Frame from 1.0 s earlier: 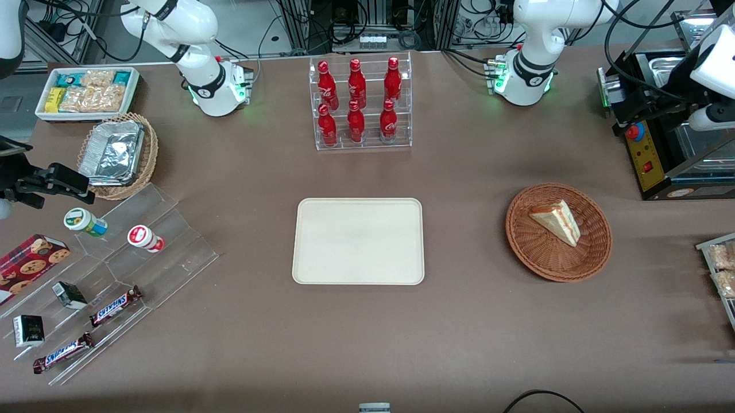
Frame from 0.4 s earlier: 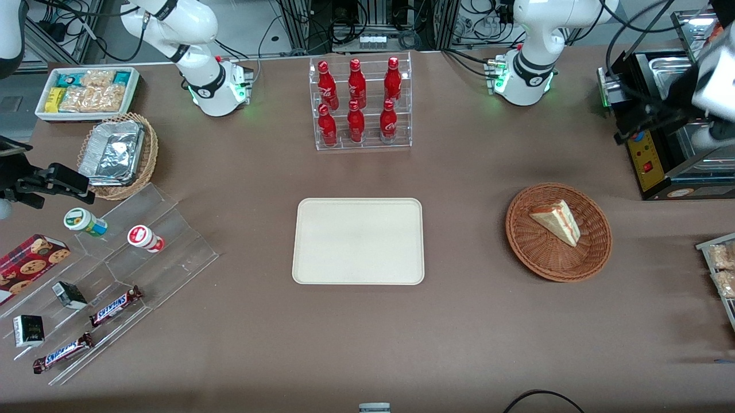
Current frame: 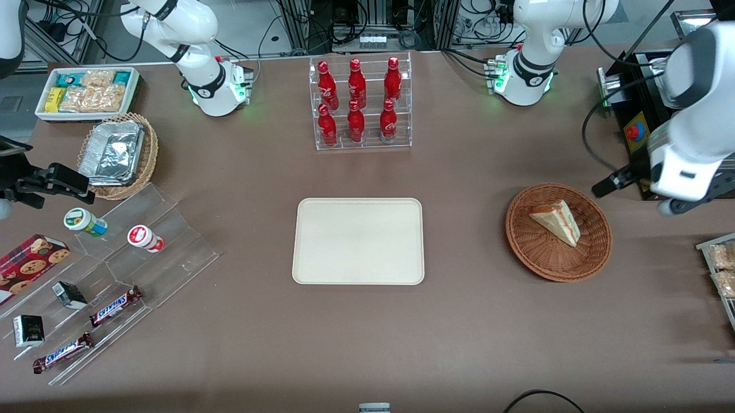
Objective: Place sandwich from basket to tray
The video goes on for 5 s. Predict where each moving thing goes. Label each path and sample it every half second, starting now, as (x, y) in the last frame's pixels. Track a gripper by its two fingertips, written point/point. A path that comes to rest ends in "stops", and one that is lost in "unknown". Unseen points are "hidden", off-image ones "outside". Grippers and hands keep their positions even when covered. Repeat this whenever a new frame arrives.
triangular sandwich: (557, 221) (557, 221) (557, 221) (557, 221) (557, 222) (556, 221) (516, 207) (450, 213) (413, 233) (396, 241) (396, 241)
gripper: (597, 193)/(631, 174) (569, 219)/(589, 195) (557, 224)/(572, 200) (553, 220)/(567, 197) (556, 220)/(562, 208) (557, 211)/(562, 204) (515, 188)/(520, 184) (430, 196)/(436, 195) (398, 225)/(403, 224) stops

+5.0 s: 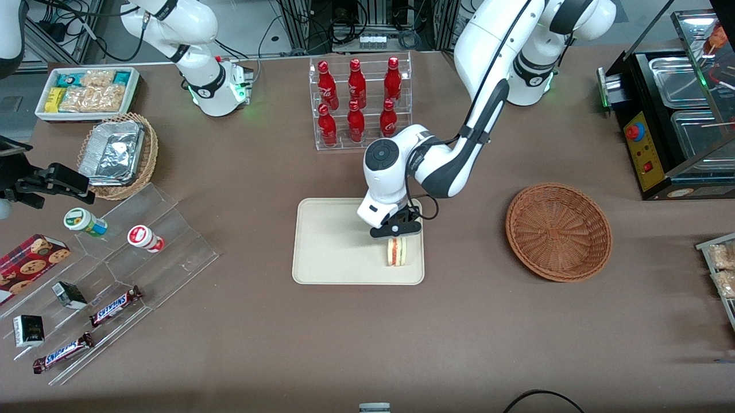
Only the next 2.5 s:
gripper: (395, 230)/(401, 229) (380, 234)/(408, 229) (394, 215)/(431, 203) (465, 181)/(506, 163) (550, 169)/(595, 156) (587, 154)/(633, 146)

